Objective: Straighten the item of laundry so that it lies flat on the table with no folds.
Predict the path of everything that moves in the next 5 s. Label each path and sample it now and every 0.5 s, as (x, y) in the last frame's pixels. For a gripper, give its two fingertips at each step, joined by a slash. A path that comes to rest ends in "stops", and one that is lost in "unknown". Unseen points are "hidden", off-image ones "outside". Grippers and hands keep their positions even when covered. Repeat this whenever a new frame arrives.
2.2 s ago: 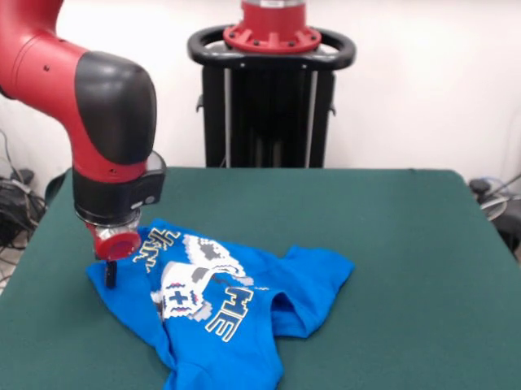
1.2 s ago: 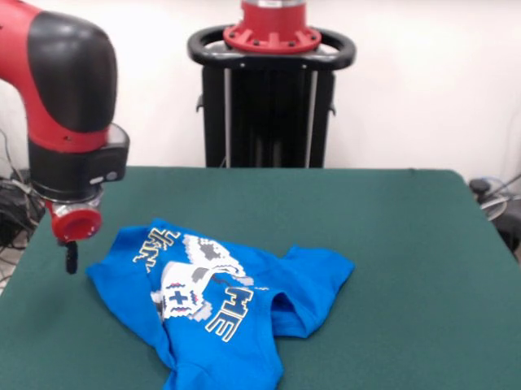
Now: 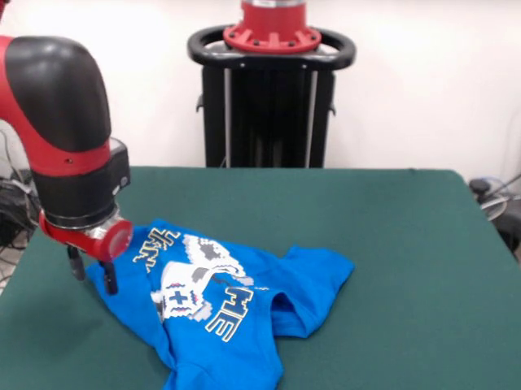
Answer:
blue printed t-shirt: (218, 296) (218, 296) (218, 295) (217, 295) (216, 295) (191, 296) (178, 297) (178, 298) (183, 299) stops
gripper: (117, 292)/(94, 282) (145, 297)/(120, 289) (179, 305)/(152, 298) (187, 306)/(161, 298) (180, 308)/(153, 300) (124, 283)/(98, 272) (52, 287)/(37, 274) (78, 295)/(63, 283) (143, 286)/(121, 274) (159, 280)/(135, 268) (140, 266)/(117, 252)

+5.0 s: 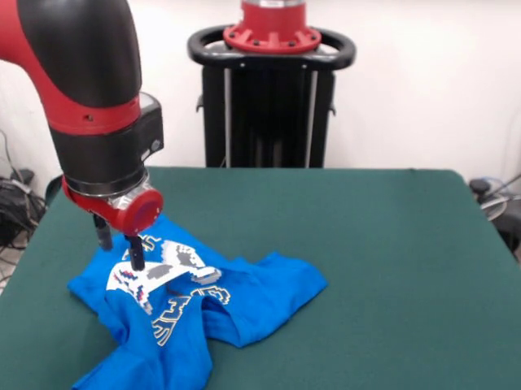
gripper: (142, 267)/(119, 254) (165, 270)/(143, 256) (251, 276)/(230, 261) (281, 288)/(260, 273) (235, 268)/(217, 252) (197, 241)/(182, 225) (214, 243)/(199, 227) (232, 270)/(217, 253) (286, 285)/(269, 268) (309, 289)/(291, 273) (294, 282)/(294, 282)

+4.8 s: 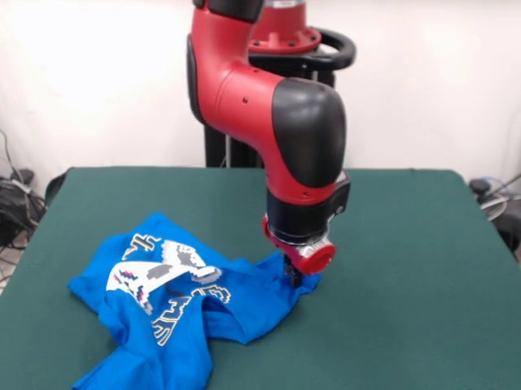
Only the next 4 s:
blue printed t-shirt: (182, 300) (182, 300) (184, 300) (209, 304) (280, 303) (362, 294) (378, 292) (382, 292) (383, 292)
gripper: (295, 282)/(295, 282) (290, 283)/(290, 283) (293, 286)/(293, 286) (328, 297)/(328, 297) (411, 291)/(411, 291) (495, 252)/(495, 252) (492, 257)/(487, 252) (478, 224)/(460, 207) (437, 194)/(420, 176)

